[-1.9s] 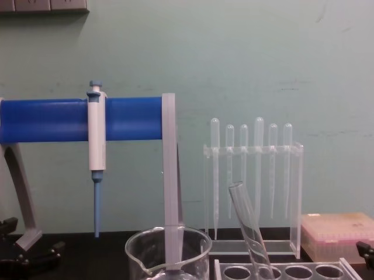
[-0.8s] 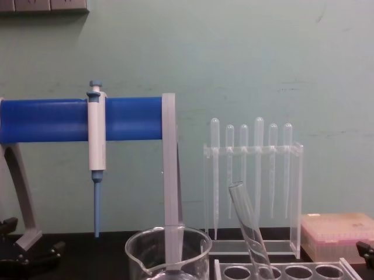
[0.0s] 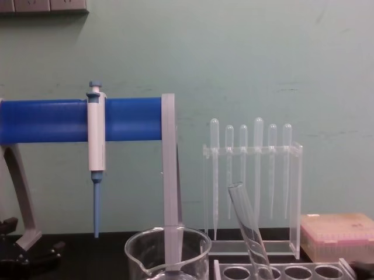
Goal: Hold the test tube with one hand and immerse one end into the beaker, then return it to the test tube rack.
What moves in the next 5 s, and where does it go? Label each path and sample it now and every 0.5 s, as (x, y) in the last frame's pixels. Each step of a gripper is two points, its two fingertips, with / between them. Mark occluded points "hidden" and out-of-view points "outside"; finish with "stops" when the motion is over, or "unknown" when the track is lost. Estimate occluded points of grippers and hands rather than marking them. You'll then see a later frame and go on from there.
glass test tube: (258, 254) (258, 254) (259, 250) (261, 245) (266, 230) (275, 188) (275, 177) stops
right gripper: (330, 279)/(352, 268) (253, 263)/(286, 228) (239, 244)/(266, 213) (239, 224)/(258, 205) (245, 196)/(257, 186) (258, 149)/(271, 143) (259, 136)/(273, 130) stops

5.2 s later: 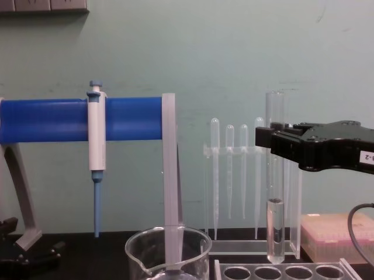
glass test tube: (275, 177) (275, 177) (275, 177) (275, 177) (274, 173) (260, 159) (218, 185) (175, 212) (169, 226) (173, 236) (172, 239)
right gripper: (259, 136)/(273, 131) (259, 136)/(273, 131) (259, 136)/(273, 131) (259, 136)/(273, 131) (258, 131)/(272, 126) (245, 116)/(259, 111) (200, 146)/(215, 140) (156, 176)/(170, 169) (151, 191)/(166, 183) (157, 201)/(172, 194) (157, 204)/(171, 197)

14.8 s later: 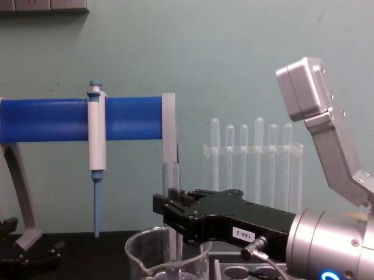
glass test tube: (172, 237) (172, 237) (172, 205) (205, 135) (236, 120) (253, 157) (269, 194) (269, 217) (265, 237) (263, 242) (261, 247)
right gripper: (157, 203)/(171, 196) (157, 203)/(171, 196) (156, 165)/(171, 159) (188, 92)/(204, 88) (220, 77)/(236, 73) (236, 116)/(252, 111) (252, 155)/(268, 149) (251, 182)/(267, 174) (245, 205)/(260, 196) (284, 232)/(299, 211) (323, 258)/(339, 226)

